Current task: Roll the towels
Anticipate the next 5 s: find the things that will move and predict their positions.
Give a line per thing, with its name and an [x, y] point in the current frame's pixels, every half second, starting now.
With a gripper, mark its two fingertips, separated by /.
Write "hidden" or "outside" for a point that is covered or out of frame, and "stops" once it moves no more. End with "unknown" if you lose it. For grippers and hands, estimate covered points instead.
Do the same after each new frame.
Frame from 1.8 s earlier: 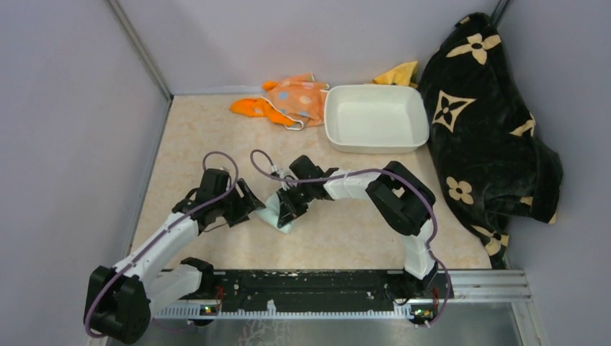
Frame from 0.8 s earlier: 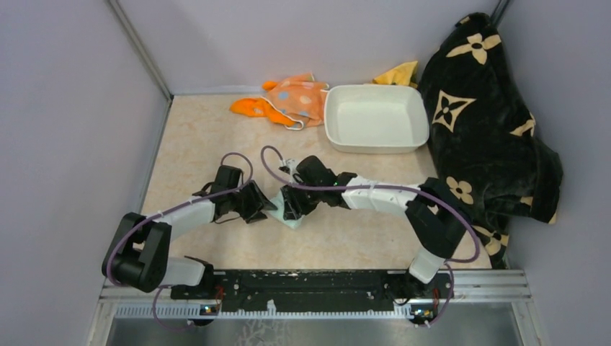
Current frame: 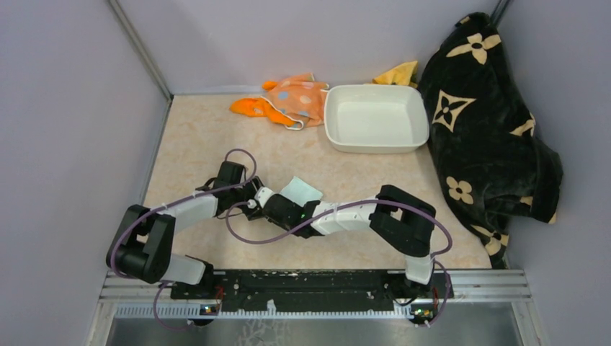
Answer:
mint green towel: [297, 198] [288, 208] [287, 210] [290, 211] [291, 208] [289, 207] [286, 210] [287, 214] [288, 218] hidden hidden
robot's left gripper: [268, 214]/[279, 205] [256, 210]/[270, 200] [260, 216]/[273, 206] [271, 215]/[281, 207] [273, 214]/[284, 207] [273, 214]/[284, 207] [264, 214]/[279, 204] [258, 220]/[273, 209] [267, 224]/[278, 215] stops
robot's right gripper: [288, 220]/[293, 213] [284, 220]/[285, 219] [286, 223]/[286, 223] [290, 221]/[295, 221] [288, 218]/[298, 210] [289, 226]/[297, 217] [291, 219]/[294, 216] [284, 227]/[286, 226] [288, 225]/[291, 226] [288, 214]/[297, 206] [285, 231]/[293, 213]

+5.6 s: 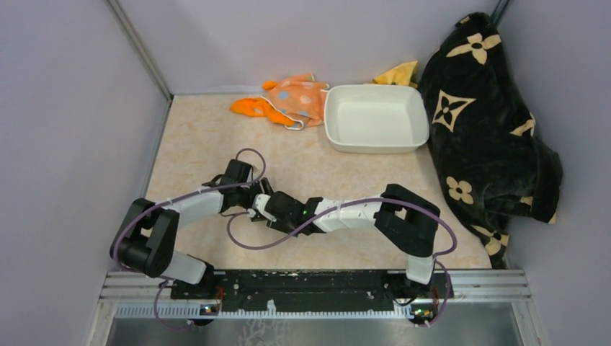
mint green towel: hidden hidden [325, 164] [333, 148] [340, 132] stops
robot's left gripper: [272, 217]/[284, 208] [242, 201]/[257, 190] [223, 194]/[242, 187] [225, 195]/[244, 188] stops
robot's right gripper: [290, 225]/[294, 215] [308, 212]/[310, 208] [338, 133]/[343, 132] [354, 113]/[359, 113] [339, 129]/[343, 129] [332, 132]/[337, 133] [329, 135]/[342, 136] [330, 128]/[349, 130] [330, 129]/[349, 130] [335, 131]/[350, 131] [335, 134]/[351, 133]

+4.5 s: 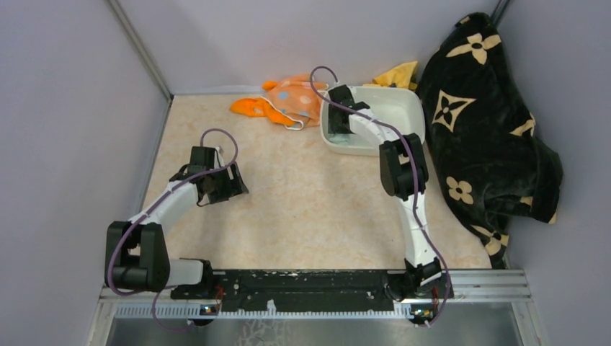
plain orange towel: [264, 109] [264, 109] [264, 109] [264, 109] [264, 109] [265, 110] [258, 107] [203, 88] [224, 97] [304, 166] [340, 213]
peach polka-dot towel: [296, 99] [296, 99] [296, 99] [296, 99] [296, 99] [296, 99] [291, 101] [260, 113] [246, 119] stops
robot's left gripper: [229, 197]/[247, 191] [230, 197]/[248, 191] [230, 197]/[248, 191] [231, 197]/[249, 191] [251, 159]/[265, 151] [268, 131]/[276, 121] [268, 116]/[268, 116] [194, 32]/[194, 32] [207, 57]/[207, 57] [268, 136]/[275, 138] [266, 184]/[279, 185]
robot's right gripper: [335, 132]/[350, 132] [334, 134]/[351, 133] [330, 130]/[349, 129] [332, 128]/[353, 127] [355, 143]/[382, 142] [363, 171]/[390, 172] [365, 177]/[391, 179] [361, 177]/[387, 179] [358, 178]/[384, 178] [358, 177]/[383, 174] [355, 199]/[376, 196]

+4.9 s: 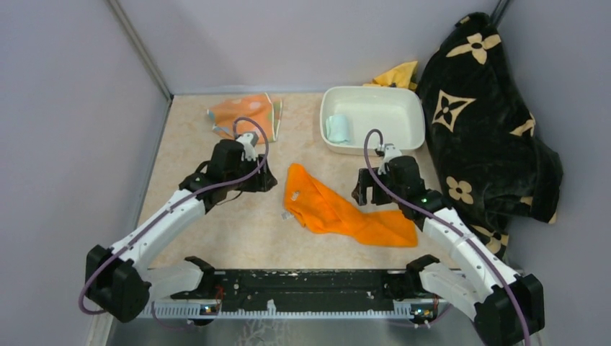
plain orange towel: [340, 213] [340, 213] [339, 212] [308, 207] [290, 208] [293, 204] [297, 199] [298, 205] [296, 206] [295, 206] [307, 206]
robot's left gripper: [263, 181]/[277, 181] [282, 170]/[295, 171] [292, 171]/[294, 171] [247, 170]/[247, 170] [236, 187]/[236, 187] [236, 187]/[236, 187] [229, 167]/[229, 167] [230, 180]/[230, 180] stops
robot's right gripper: [354, 193]/[376, 190] [355, 203]/[377, 203] [356, 204]/[377, 205] [348, 212]/[367, 211] [338, 213]/[355, 213] [349, 210]/[350, 210] [361, 174]/[365, 174] [352, 188]/[364, 185] [355, 220]/[364, 220] [350, 221]/[355, 222] [371, 192]/[372, 192]

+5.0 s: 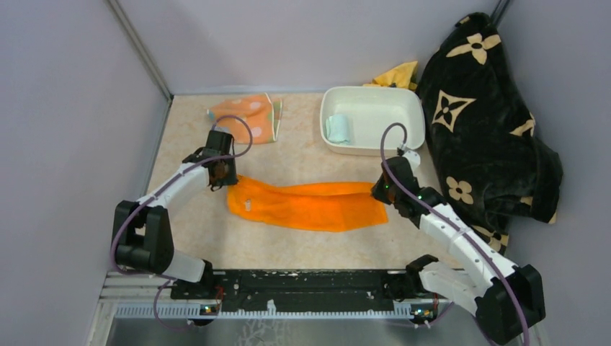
plain orange towel: [307, 205] [323, 205] [323, 205] [323, 205] [322, 200] [315, 175] [302, 179] [303, 206] [314, 192] [315, 201] [315, 206]
robot's left gripper: [226, 182]/[233, 181] [230, 175]/[241, 171] [241, 176]/[250, 169] [251, 176]/[254, 172] [249, 167]/[249, 167] [227, 136]/[227, 136] [201, 152]/[201, 152] [228, 169]/[228, 169] [241, 160]/[241, 160] [236, 175]/[236, 175] [237, 199]/[237, 199]
robot's right gripper: [374, 189]/[375, 189] [384, 185]/[385, 186] [380, 185]/[380, 185] [379, 185]/[380, 185] [380, 184]/[381, 184] [393, 152]/[393, 153] [402, 166]/[403, 166] [383, 182]/[384, 182] [387, 161]/[388, 161] [391, 179]/[391, 179] [393, 212]/[393, 212]

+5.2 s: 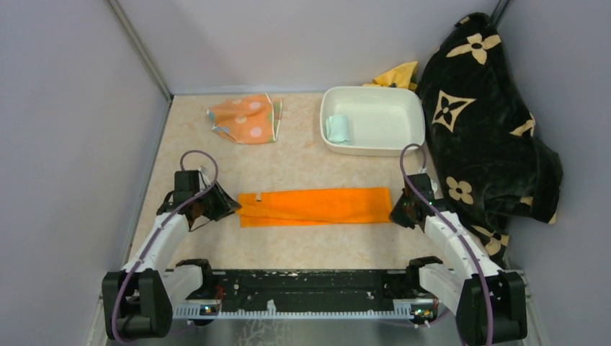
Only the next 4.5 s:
plain orange towel: [315, 206] [314, 208] [314, 208] [314, 207] [314, 207] [314, 207] [315, 203] [320, 192] stops
robot's left gripper: [235, 210]/[240, 205] [231, 216]/[241, 205] [238, 232]/[247, 222] [240, 227]/[245, 221] [239, 224]/[240, 222] [238, 223]/[238, 223] [236, 209]/[236, 209] [238, 176]/[238, 176] [247, 157]/[247, 157] [248, 195]/[248, 195]
robot's right gripper: [392, 218]/[393, 219] [389, 211]/[398, 216] [385, 212]/[393, 217] [386, 219]/[393, 223] [388, 219]/[394, 223] [390, 221]/[391, 221] [391, 209]/[392, 209] [395, 172]/[395, 173] [400, 161]/[401, 161] [400, 199]/[400, 199]

